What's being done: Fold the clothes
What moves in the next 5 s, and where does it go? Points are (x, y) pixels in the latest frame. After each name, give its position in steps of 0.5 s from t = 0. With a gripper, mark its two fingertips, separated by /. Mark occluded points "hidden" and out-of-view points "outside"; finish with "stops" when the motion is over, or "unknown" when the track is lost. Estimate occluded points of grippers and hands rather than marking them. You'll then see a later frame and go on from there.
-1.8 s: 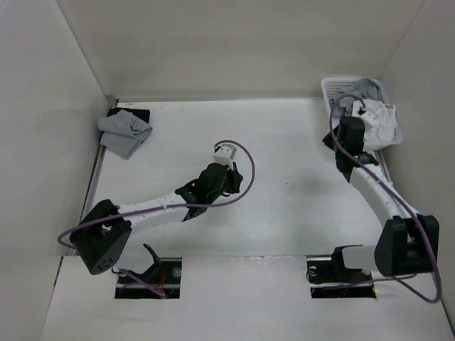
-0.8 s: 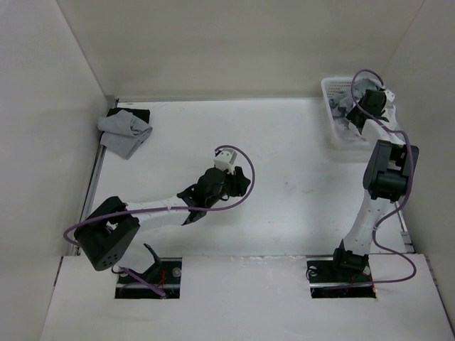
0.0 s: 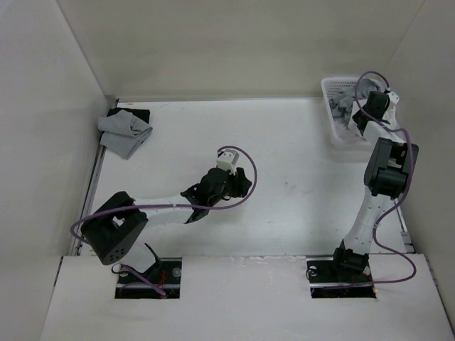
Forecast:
white camisole: (373, 121) (373, 121) (373, 121) (373, 121) (371, 120) (324, 121) (255, 151) (239, 173) stops
robot's left gripper: (241, 179)/(251, 182) (242, 178)/(252, 181) (240, 176)/(251, 178) (241, 178)/(250, 180) (240, 178)/(250, 180) (236, 167)/(246, 169) (185, 148)/(194, 145) (196, 171)/(203, 169) (232, 204)/(242, 205) (241, 205)/(244, 205) (202, 191)/(204, 190)
robot's right gripper: (361, 118)/(361, 118) (373, 93)/(373, 93) (373, 122)/(381, 130) (375, 117)/(382, 125) (375, 125)/(375, 125) (353, 68)/(353, 68) (277, 92)/(277, 92) (239, 129)/(246, 133) (270, 167)/(272, 168) (266, 180)/(272, 183) (256, 182)/(256, 182)

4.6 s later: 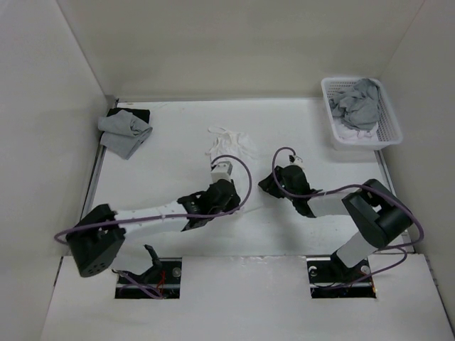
white camisole: (239, 173) (238, 173) (238, 173) (239, 173) (239, 173) (236, 173) (231, 173) (222, 175) (221, 175) (240, 183) (237, 187)
robot's left gripper: (237, 198)/(239, 198) (202, 191)/(204, 190) (211, 206)/(215, 205) (238, 214)/(245, 212) (235, 211)/(236, 210) (206, 201)/(208, 200) (220, 173)/(222, 173) (178, 179)/(180, 178) (184, 179)/(186, 178) (185, 161)/(186, 160) (186, 172)/(188, 171)
robot's right gripper: (259, 183)/(264, 185) (257, 174)/(257, 174) (256, 187)/(264, 188) (262, 184)/(266, 185) (264, 185)/(271, 186) (251, 202)/(258, 203) (260, 176)/(261, 176) (256, 204)/(266, 204) (243, 179)/(243, 179) (263, 157)/(263, 157) (256, 147)/(263, 149)

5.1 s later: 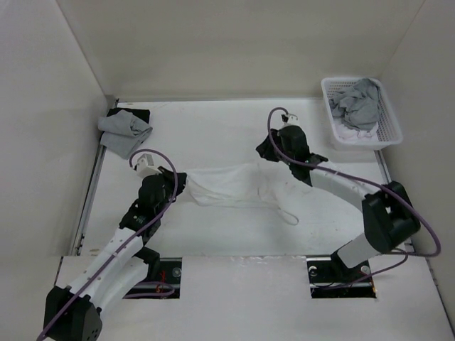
white camisole: (235, 187) (235, 187) (235, 187) (234, 187) (232, 186) (232, 180) (230, 148) (229, 155) (228, 162) (226, 172) (226, 172)
robot's left gripper: (183, 174)/(184, 173) (182, 177)/(183, 176) (183, 176)/(184, 175) (183, 176)/(185, 175) (184, 176)/(185, 175) (181, 149)/(182, 148) (173, 101)/(175, 100) (168, 70)/(170, 69) (188, 178)/(189, 177) (187, 197)/(192, 192) (188, 193)/(197, 188)
robot's right gripper: (257, 149)/(260, 149) (256, 191)/(259, 191) (255, 194)/(259, 194) (255, 195)/(258, 196) (255, 196)/(255, 196) (276, 157)/(276, 157) (285, 94)/(285, 94) (281, 66)/(281, 66) (274, 186)/(274, 186) (271, 198)/(271, 198) (269, 198)/(269, 198)

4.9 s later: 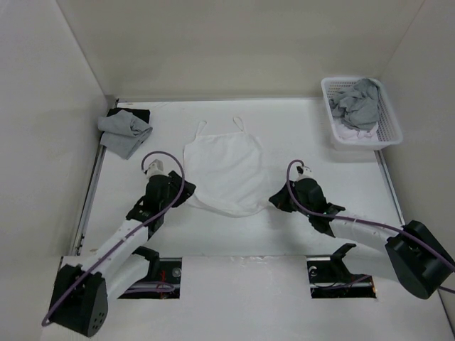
white camisole: (226, 172) (226, 172) (226, 173) (225, 161) (224, 145) (224, 145) (224, 145) (224, 145) (225, 146) (228, 158) (225, 191)
robot's left gripper: (185, 192)/(194, 186) (188, 195)/(196, 192) (191, 193)/(193, 192) (179, 161)/(181, 160) (181, 117)/(184, 114) (177, 155)/(184, 149) (180, 166)/(185, 161) (183, 164)/(185, 162) (183, 164)/(185, 162) (183, 160)/(185, 158) (172, 159)/(174, 157)
robot's right gripper: (269, 198)/(269, 198) (269, 198)/(269, 198) (266, 202)/(266, 202) (266, 163)/(266, 163) (261, 111)/(263, 112) (268, 139)/(268, 139) (270, 161)/(275, 164) (264, 161)/(269, 164) (263, 161)/(264, 162) (271, 159)/(271, 159) (274, 175)/(274, 175)

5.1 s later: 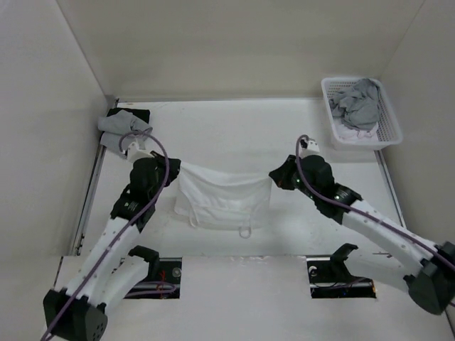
white camisole: (224, 198) (227, 188) (230, 184) (234, 188) (237, 191) (236, 191) (232, 192) (236, 190) (242, 187) (242, 190) (242, 191)
robot's left gripper: (177, 161)/(179, 160) (185, 156)/(186, 154) (184, 184)/(186, 182) (181, 201)/(185, 197) (204, 191)/(209, 188) (193, 198)/(197, 195) (194, 190)/(199, 187) (200, 186)/(205, 183) (208, 182)/(216, 178) (198, 176)/(206, 171) (196, 182)/(206, 177)
robot's right gripper: (270, 173)/(270, 173) (271, 152)/(271, 152) (274, 188)/(274, 188) (273, 193)/(280, 196) (273, 180)/(276, 181) (282, 180)/(282, 180) (269, 191)/(276, 195) (276, 187)/(276, 187) (268, 170)/(268, 170) (218, 187)/(224, 186) (271, 181)/(271, 181)

